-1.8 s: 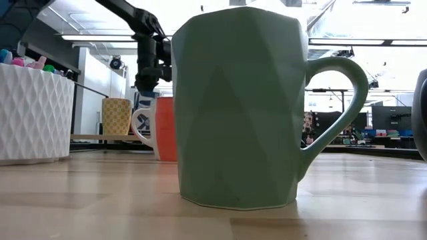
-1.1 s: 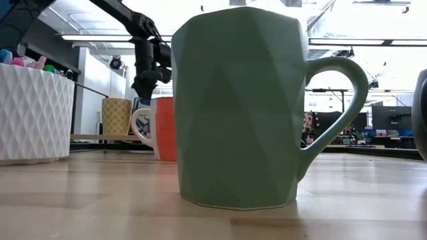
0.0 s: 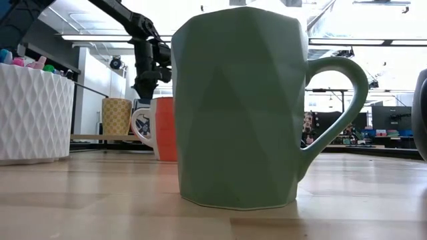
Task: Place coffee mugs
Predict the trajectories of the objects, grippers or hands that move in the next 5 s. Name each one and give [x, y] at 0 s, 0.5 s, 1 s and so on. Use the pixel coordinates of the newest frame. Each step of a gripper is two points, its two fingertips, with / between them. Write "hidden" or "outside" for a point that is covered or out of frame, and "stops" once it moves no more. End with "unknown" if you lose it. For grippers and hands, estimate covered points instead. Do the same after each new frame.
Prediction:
black mug: [423, 115] [423, 115] [423, 115] [423, 115] [423, 115] [423, 115] [423, 115] [423, 114] [424, 111] [362, 53] hidden
robot's left gripper: [147, 106]/[148, 106] [147, 90]/[148, 90] [144, 34]/[144, 28] outside outside outside [63, 14]/outside [70, 14]/outside [67, 14]/outside [59, 26]/[50, 7] [14, 11]/outside
robot's right gripper: outside outside outside [260, 48]/[265, 46] [301, 28]/[301, 31] outside/[426, 49] outside outside outside [365, 87]/[365, 87] [246, 38]/[246, 38]

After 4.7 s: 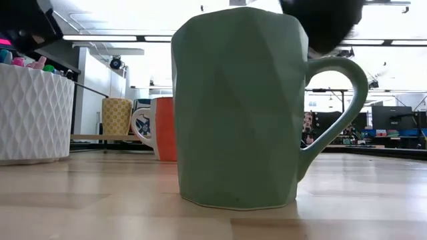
black mug: [320, 15] hidden hidden hidden [199, 91] hidden hidden hidden hidden hidden hidden
robot's left gripper: [46, 30]/[33, 11] [12, 0]/outside [23, 2]/outside [35, 2]/outside outside outside outside outside outside outside [55, 2]/outside
robot's right gripper: [306, 48]/[306, 48] [217, 45]/[217, 45] [189, 76]/[189, 76] [201, 95]/[201, 95] [200, 107]/[200, 107] [205, 116]/[205, 116] [207, 119]/[207, 119] [204, 119]/[205, 118] [203, 113]/[205, 112] [204, 93]/[206, 92] [230, 58]/[230, 61]

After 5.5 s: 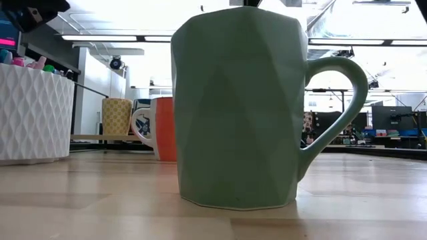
green faceted mug: [248, 108] [248, 108] [248, 108] [248, 108] [248, 108] [248, 108] [248, 108] [241, 109] [233, 110] [228, 111] [228, 111]
dark blue and white mug: hidden hidden hidden hidden hidden hidden hidden hidden [411, 71] [280, 9] [206, 17]
robot's left gripper: [65, 5]/outside outside outside outside outside outside outside outside outside outside outside
robot's right gripper: [249, 23]/[246, 29] outside outside outside outside outside outside outside [417, 117]/[417, 117] [277, 37]/[277, 37] [206, 29]/[206, 29]

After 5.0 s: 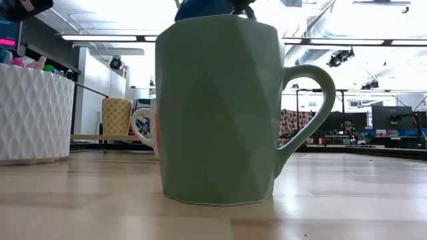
dark blue and white mug: [206, 17] [181, 28] [176, 49] hidden hidden hidden hidden hidden hidden hidden hidden
robot's left gripper: outside outside outside outside outside outside outside [52, 6]/outside stops
robot's right gripper: [206, 29]/[206, 29] [173, 29]/[173, 29] [176, 63]/[176, 63] [216, 77]/[216, 77] [236, 78]/[236, 78] [259, 80]/[259, 80] [260, 103]/[260, 103] [254, 123]/[254, 123] [254, 133]/[254, 133] stops

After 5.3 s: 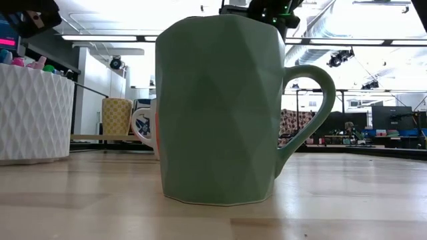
red and white mug: [171, 129] [171, 129] [171, 129] [171, 129] [171, 129] [170, 128] [168, 128] [166, 127] [165, 84] [132, 72] [106, 79]
robot's left gripper: [53, 7]/outside [52, 7]/outside [98, 11]/outside [156, 27]/[155, 17] [168, 55]/[165, 46] [175, 91]/[173, 87] [172, 118]/[170, 116] [173, 134]/[172, 133] [175, 91]/[175, 91] [134, 61]/[134, 61] [107, 91]/[107, 91]
robot's right gripper: [251, 133]/[253, 133] [250, 125]/[253, 125] [237, 78]/[241, 80] [289, 72]/[291, 70] [333, 78]/[338, 78] [325, 73]/[330, 75] [323, 73]/[328, 74] [323, 73]/[327, 74] [320, 72]/[324, 73] stops

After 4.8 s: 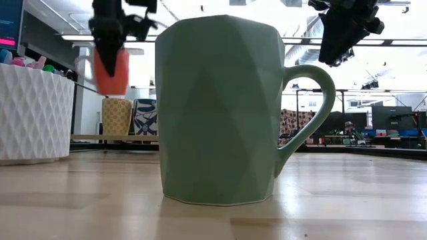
red and white mug: [107, 71] [103, 91] [99, 111] [96, 111] [94, 112] [93, 104] [93, 106] [93, 108] [92, 110] [87, 114] [87, 113]
robot's left gripper: [112, 76]/[112, 75] [105, 106]/[105, 106] [104, 113]/[104, 113] [99, 113]/[100, 113] [99, 111]/[100, 111] [99, 98]/[100, 98] [100, 99]/[100, 99] [98, 103]/[99, 103] [100, 103]/[101, 103] [86, 113]/[87, 113] [95, 101]/[97, 101]
robot's right gripper: [318, 72]/[323, 73] [316, 71]/[321, 73] [314, 70]/[319, 72] [313, 70]/[318, 72] [313, 70]/[318, 72] [315, 70]/[320, 72] [321, 65]/[326, 68] [322, 64]/[327, 67] [323, 64]/[328, 67] [329, 59]/[333, 63] [328, 59]/[332, 63]

